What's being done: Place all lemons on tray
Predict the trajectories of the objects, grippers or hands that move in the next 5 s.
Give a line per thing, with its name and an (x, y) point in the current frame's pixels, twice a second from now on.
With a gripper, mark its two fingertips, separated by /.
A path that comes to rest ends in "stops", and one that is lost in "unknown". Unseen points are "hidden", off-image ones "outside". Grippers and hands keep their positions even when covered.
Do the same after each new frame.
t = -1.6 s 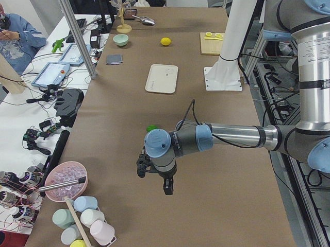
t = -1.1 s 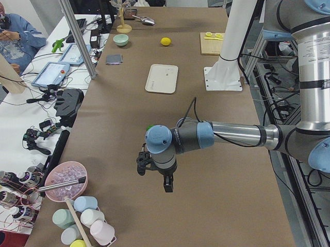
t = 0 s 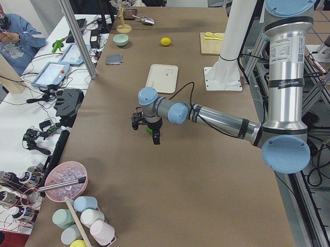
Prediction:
green lime: (153, 129) (153, 129) (153, 129) (153, 129) (153, 129) (153, 128) (153, 121) (151, 112) (148, 103) (145, 93) (147, 91)
robot's left gripper: (158, 145)/(158, 131) (151, 133)/(150, 121) (150, 130)/(150, 118) (152, 131)/(152, 120) (152, 135)/(152, 124) (153, 131)/(153, 124) (154, 126)/(153, 120) (151, 115)/(151, 108) (145, 102)/(145, 96) (144, 96)/(144, 90) (148, 96)/(147, 90)
robot's right gripper: (166, 3)/outside (161, 8)/(162, 3) (157, 20)/(158, 16) (159, 31)/(161, 27) (163, 38)/(164, 34) (164, 41)/(165, 37) (166, 43)/(166, 38) (166, 43)/(166, 40) (160, 41)/(161, 38) (158, 50)/(158, 47) (164, 64)/(164, 61)

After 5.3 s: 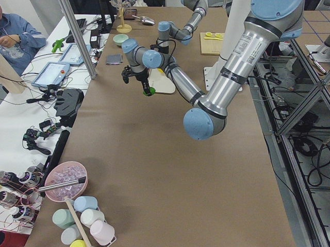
green lime: (149, 91) (152, 88) (154, 85) (156, 82) (158, 81) (160, 81) (162, 83) hidden hidden hidden (162, 83)
robot's left gripper: (150, 96)/(149, 90) (153, 93)/(151, 88) (156, 90)/(154, 85) (158, 86)/(156, 81) (160, 84)/(157, 80) (163, 85)/(161, 81) (164, 86)/(160, 78) (155, 89)/(151, 80) (153, 118)/(152, 107) (156, 144)/(154, 130) (158, 158)/(156, 141)
robot's right gripper: (163, 71)/(163, 67) (164, 72)/(164, 68) (156, 57)/(157, 53) (153, 31)/(155, 28) (159, 19)/(159, 14) (160, 8)/(160, 2) (158, 4)/outside (161, 2)/outside stops

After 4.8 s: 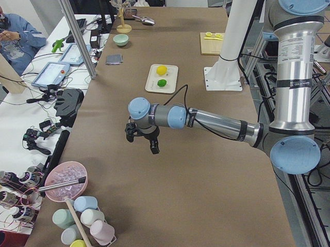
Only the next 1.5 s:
robot's left gripper: (157, 152)/(156, 136) (160, 168)/(159, 150) (164, 196)/(164, 176) (162, 207)/(163, 186)

